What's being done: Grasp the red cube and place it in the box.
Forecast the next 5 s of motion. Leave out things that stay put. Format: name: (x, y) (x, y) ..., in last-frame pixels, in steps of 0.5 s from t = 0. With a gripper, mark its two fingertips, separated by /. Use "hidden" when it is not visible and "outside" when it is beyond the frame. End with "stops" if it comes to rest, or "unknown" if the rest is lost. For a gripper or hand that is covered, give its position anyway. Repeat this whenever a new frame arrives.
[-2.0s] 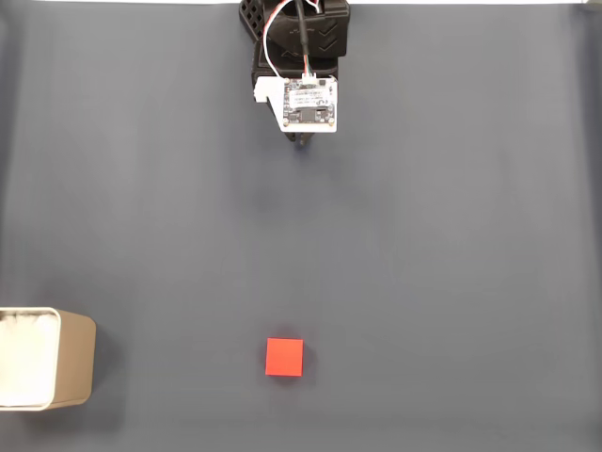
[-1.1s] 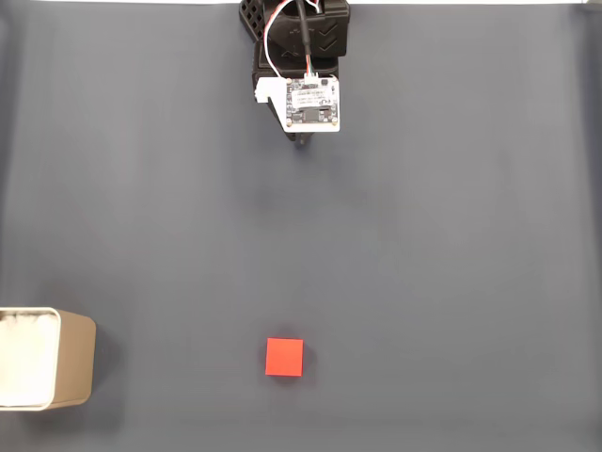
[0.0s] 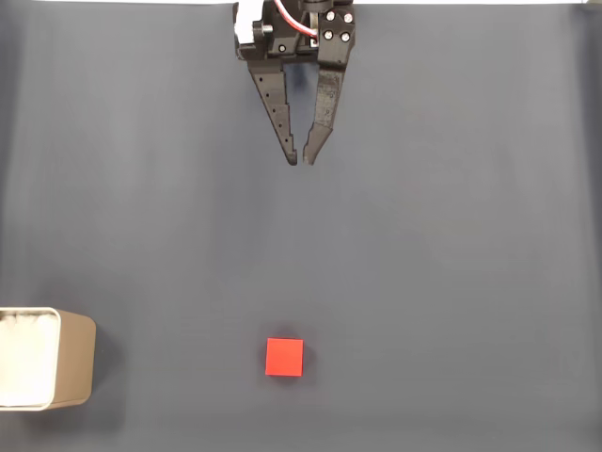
black robot gripper: (293, 164)/(309, 164) (293, 170)/(309, 172) (289, 200)/(305, 202) (289, 225)/(321, 230) (286, 251)/(336, 257) (269, 279)/(342, 286) (262, 301)/(344, 308) (262, 318)/(350, 323) (261, 332)/(351, 336) (261, 345)/(350, 348) (261, 348)/(350, 352)

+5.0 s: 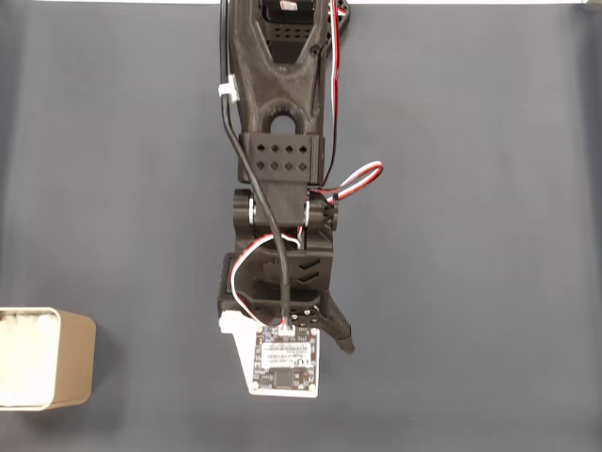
red cube: hidden (284, 357) (284, 357) (284, 357) (284, 357) (285, 357) (285, 356) (284, 354) (279, 352) hidden (194, 361)
black robot gripper: (261, 348)/(350, 352) (261, 357)/(349, 360) (262, 359)/(349, 362) (262, 359)/(348, 362) (262, 359)/(348, 363) (264, 360)/(324, 363) (265, 360)/(305, 363) (265, 358)/(304, 361) (254, 357)/(297, 361) (224, 359)/(273, 366) (170, 363)/(224, 374)

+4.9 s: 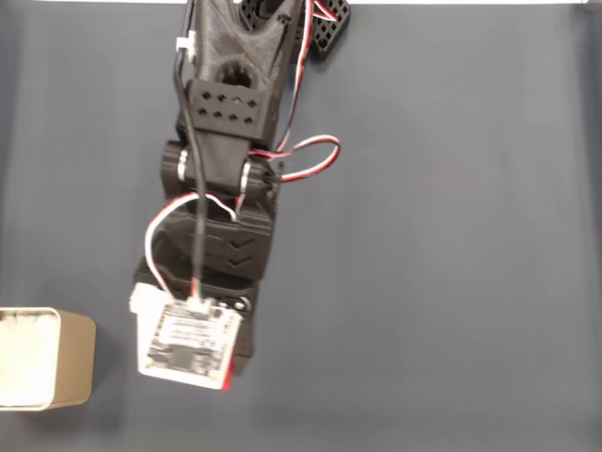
red cube: (207, 362) (144, 360) (92, 358) (48, 356) (21, 362) (4, 358) (1, 355) (0, 354) (0, 352) (25, 359) (36, 372)
black robot gripper: (182, 363)/(236, 374) (119, 359)/(174, 375) (66, 356)/(122, 377) (22, 354)/(77, 380) (3, 359)/(50, 386) (0, 353)/(25, 383) (0, 349)/(17, 380) (0, 347)/(14, 377) (0, 344)/(11, 375) (0, 344)/(41, 390) (0, 339)/(81, 392)

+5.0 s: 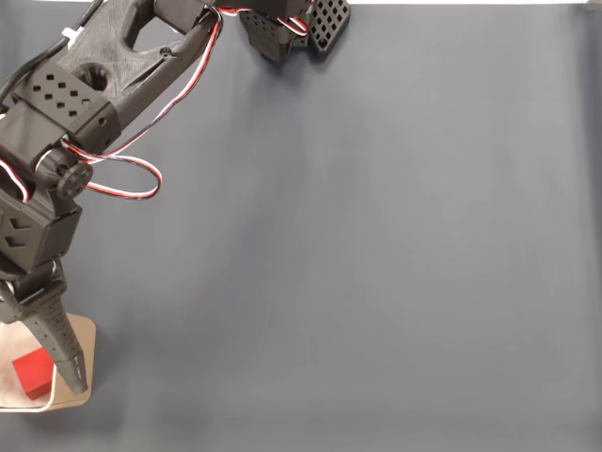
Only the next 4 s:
black robot gripper: (0, 339)/(81, 392) (0, 339)/(80, 393) (0, 339)/(70, 395) (45, 358)/(83, 386) (164, 319)/(180, 324) (311, 232)/(324, 233) (290, 168)/(300, 172) (289, 140)/(297, 143) (289, 140)/(297, 143)

